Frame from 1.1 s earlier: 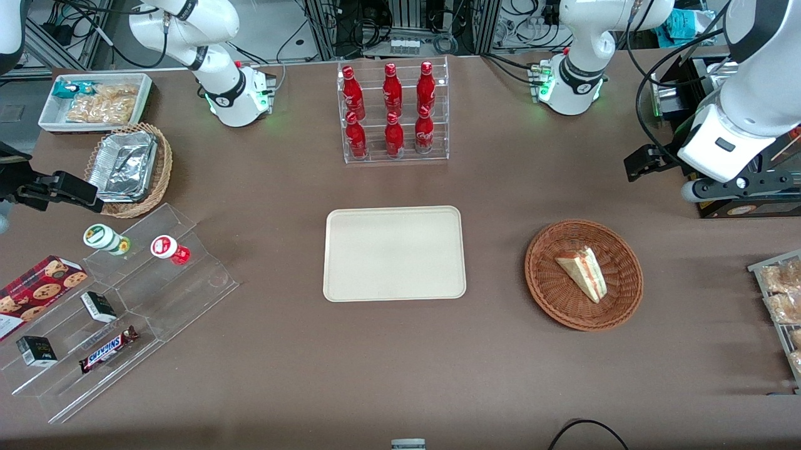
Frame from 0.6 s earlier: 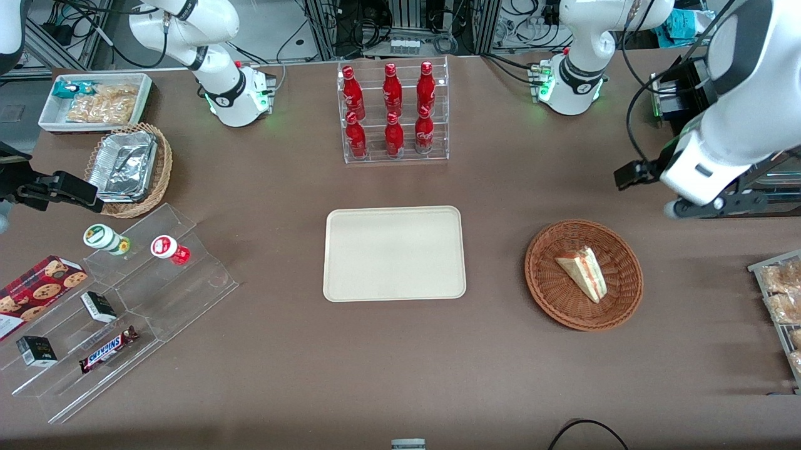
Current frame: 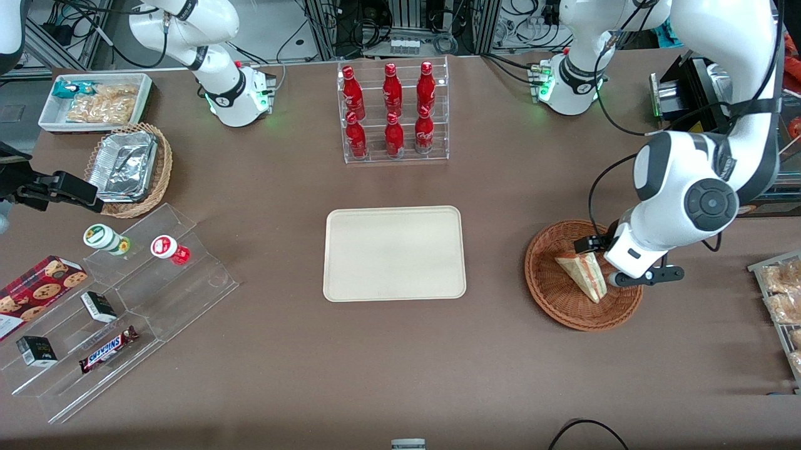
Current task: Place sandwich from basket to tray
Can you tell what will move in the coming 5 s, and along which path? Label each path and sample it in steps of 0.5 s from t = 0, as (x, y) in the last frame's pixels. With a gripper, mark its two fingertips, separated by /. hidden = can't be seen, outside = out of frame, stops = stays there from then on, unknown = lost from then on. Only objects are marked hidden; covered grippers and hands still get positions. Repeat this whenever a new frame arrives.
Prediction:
wrapped triangular sandwich: (583, 273) (583, 273) (583, 273) (585, 273) (573, 270) (494, 257) (437, 252) (419, 252) (404, 252) stops
gripper: (581, 251)/(620, 245) (577, 273)/(604, 252) (571, 270)/(594, 247) (573, 267)/(583, 257) (573, 252)/(579, 249) (488, 235)/(493, 234) (422, 228)/(427, 227) (403, 235)/(408, 234) (397, 237)/(411, 235) (406, 226)/(441, 218) (478, 238)/(514, 226)

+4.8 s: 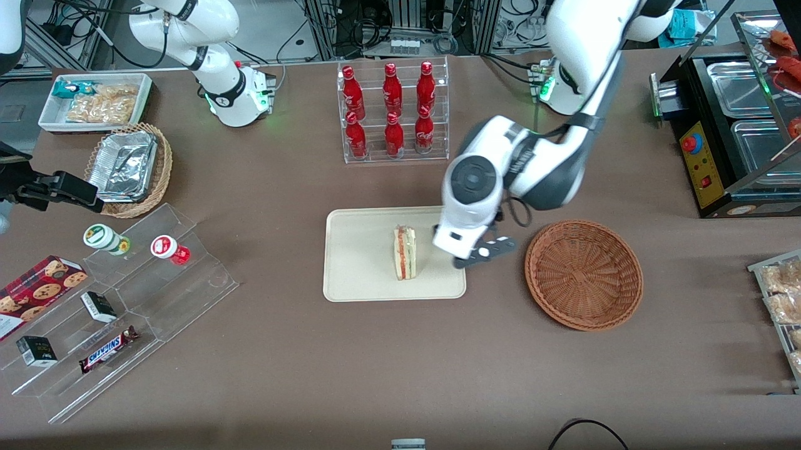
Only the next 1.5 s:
gripper: (449, 238)/(485, 225) (524, 219)/(564, 209) (610, 173)/(655, 168) (661, 168)/(711, 164)

